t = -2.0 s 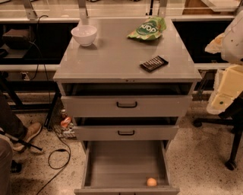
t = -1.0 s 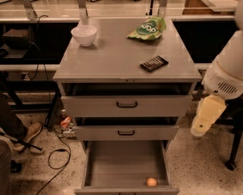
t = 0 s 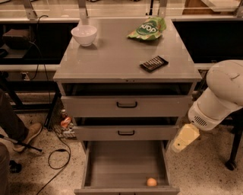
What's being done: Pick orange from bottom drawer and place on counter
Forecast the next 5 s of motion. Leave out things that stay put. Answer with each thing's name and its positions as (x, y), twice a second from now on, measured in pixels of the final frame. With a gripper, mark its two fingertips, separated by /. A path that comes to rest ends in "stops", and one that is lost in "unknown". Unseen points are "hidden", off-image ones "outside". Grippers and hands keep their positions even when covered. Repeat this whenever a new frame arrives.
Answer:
robot gripper with yellow fingers: (175, 150)/(192, 116) (170, 153)/(187, 121) (159, 160)/(177, 135) (154, 165)/(173, 143) (148, 170)/(170, 151) (143, 172)/(169, 158) (142, 169)/(173, 163) (139, 169)/(169, 168) (136, 171)/(165, 173) (135, 173)/(163, 175) (133, 174)/(161, 177)

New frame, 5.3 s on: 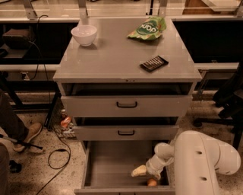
orange: (152, 182) (152, 182) (152, 182) (152, 182) (153, 181) (155, 180) (156, 178) (158, 176) (161, 174) (165, 169) (169, 165)
robot gripper with yellow fingers: (133, 175)/(159, 179) (136, 177)/(162, 181) (142, 181)/(161, 183) (147, 183)/(159, 183) (148, 182)/(159, 181) (150, 181)/(159, 180) (152, 180)/(160, 178) (154, 179)/(161, 175) (157, 177)/(163, 172) (161, 174)/(168, 167) (164, 170)/(173, 163)

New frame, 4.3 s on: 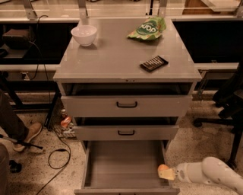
orange: (164, 170) (167, 166) (170, 162) (171, 158) (175, 148) (180, 135) (183, 121) (184, 102) (174, 74) (158, 52) (141, 46)
robot gripper with yellow fingers: (160, 175)/(166, 168) (163, 171)/(171, 164) (165, 168)/(174, 160) (167, 164)/(176, 156) (170, 155)/(180, 145) (174, 142)/(185, 130) (176, 128)/(188, 116) (177, 111)/(189, 97) (166, 83)/(179, 69) (151, 61)/(163, 46) (136, 54)/(146, 40)

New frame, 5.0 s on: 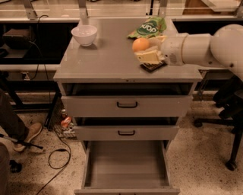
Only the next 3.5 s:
orange: (141, 46) (132, 47) (123, 48) (115, 50) (112, 51) (109, 52) (109, 54) (107, 54)
robot gripper with yellow fingers: (136, 54)/(146, 40) (127, 55)/(136, 42) (118, 56)/(127, 44) (111, 57)/(119, 45) (108, 58)/(116, 47) (105, 59)/(113, 48) (104, 61)/(112, 50) (104, 63)/(115, 49)

